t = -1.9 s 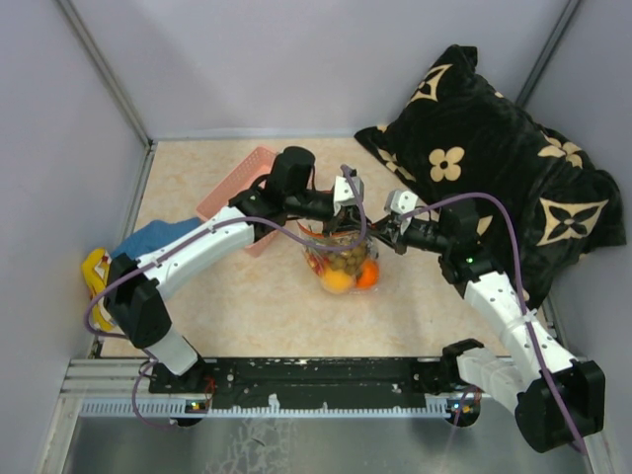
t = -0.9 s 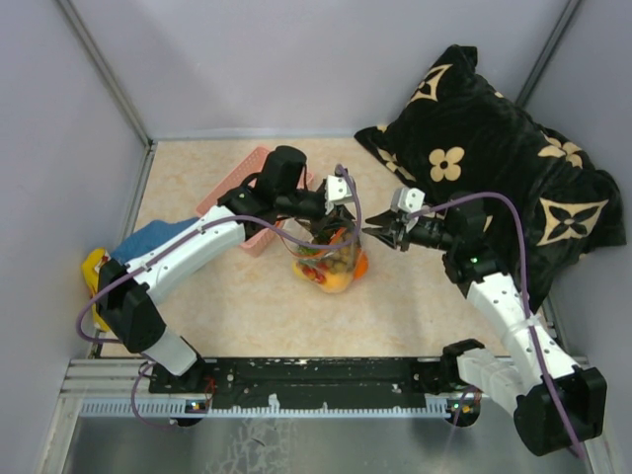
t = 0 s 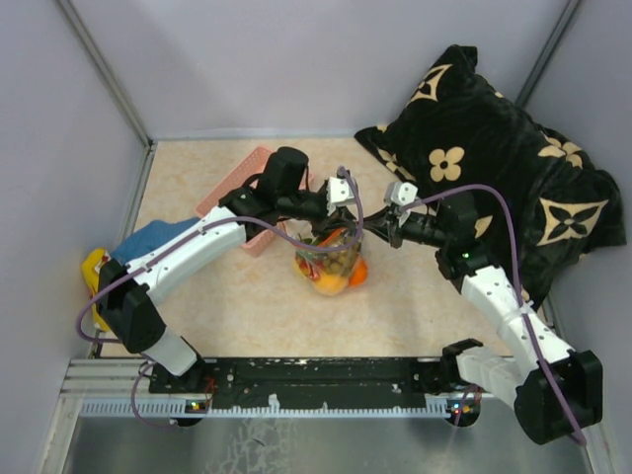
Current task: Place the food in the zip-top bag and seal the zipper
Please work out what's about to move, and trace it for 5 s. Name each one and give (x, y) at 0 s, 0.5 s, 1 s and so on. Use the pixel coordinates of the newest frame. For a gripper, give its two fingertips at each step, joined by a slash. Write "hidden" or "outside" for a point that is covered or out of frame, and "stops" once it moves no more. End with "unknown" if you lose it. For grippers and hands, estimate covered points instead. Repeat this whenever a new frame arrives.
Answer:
clear zip-top bag of fruit: (330, 258) (330, 259) (330, 260) (332, 258) (337, 255) (343, 249) (353, 240) (355, 237) (355, 237) (355, 237) (355, 231)
robot's left gripper: (356, 225)/(356, 225) (351, 226)/(351, 226) (357, 230)/(357, 230) (356, 226)/(356, 226) (349, 220)/(349, 221) (340, 221)/(340, 221) (343, 218)/(344, 225) (314, 187)/(324, 195) (313, 195)/(324, 200) (314, 194)/(325, 199) (309, 191)/(321, 197)
robot's right gripper: (359, 221)/(359, 220) (366, 221)/(367, 219) (353, 236)/(357, 223) (353, 226)/(353, 226) (360, 222)/(360, 221) (361, 226)/(362, 222) (364, 227)/(369, 216) (389, 194)/(402, 187) (396, 208)/(408, 204) (394, 219)/(397, 218) (387, 206)/(388, 206)

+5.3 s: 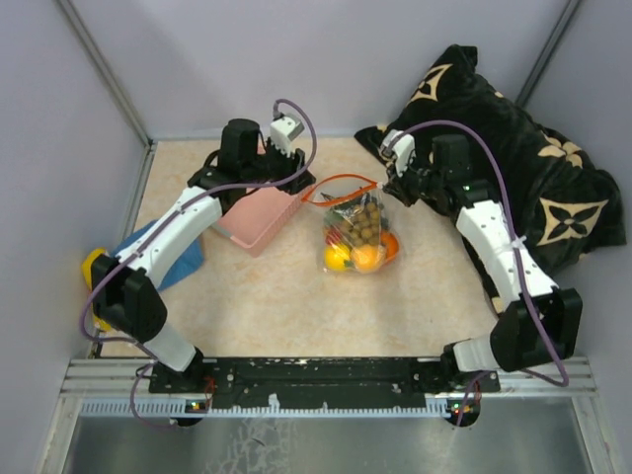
clear zip-top bag of fruit: (354, 225) (353, 236) (352, 245) (350, 250) (349, 253) (349, 254) (347, 257) (344, 261) (341, 265) (347, 260) (357, 251)
robot's left gripper: (303, 170)/(316, 180) (339, 182)/(348, 202) (352, 190)/(356, 214) (359, 212)/(359, 212) (358, 219)/(358, 219) (356, 219)/(356, 219) (337, 228)/(337, 228) (337, 232)/(337, 232) (343, 233)/(343, 233) (335, 229)/(335, 229) (316, 224)/(316, 224)
robot's right gripper: (383, 189)/(383, 188) (368, 200)/(368, 200) (362, 206)/(362, 205) (360, 209)/(360, 208) (361, 223)/(364, 211) (364, 216)/(364, 216) (369, 218)/(369, 217) (353, 229)/(356, 214) (347, 230)/(347, 228) (366, 223)/(366, 222) (387, 215)/(387, 214)

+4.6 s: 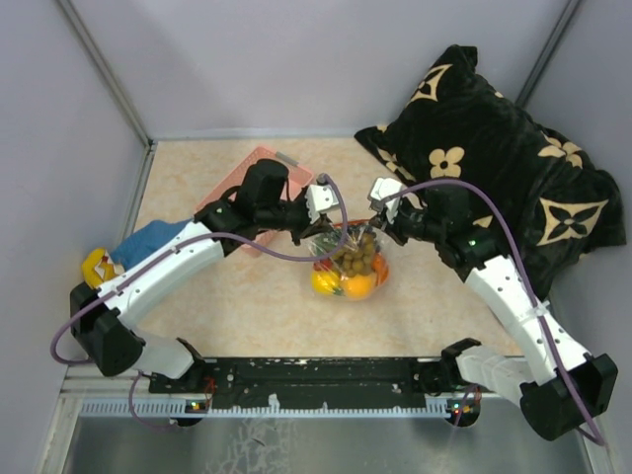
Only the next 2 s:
clear zip-top bag of fruit: (349, 260) (359, 249) (354, 257) (339, 261) (326, 263)
robot's left gripper: (331, 227)/(331, 227) (311, 223)/(311, 223) (309, 231)/(309, 231) (293, 256)/(293, 256) (243, 246)/(265, 255)
robot's right gripper: (371, 220)/(372, 219) (391, 213)/(391, 213) (390, 215)/(391, 214) (385, 206)/(406, 191) (439, 215)/(473, 215)

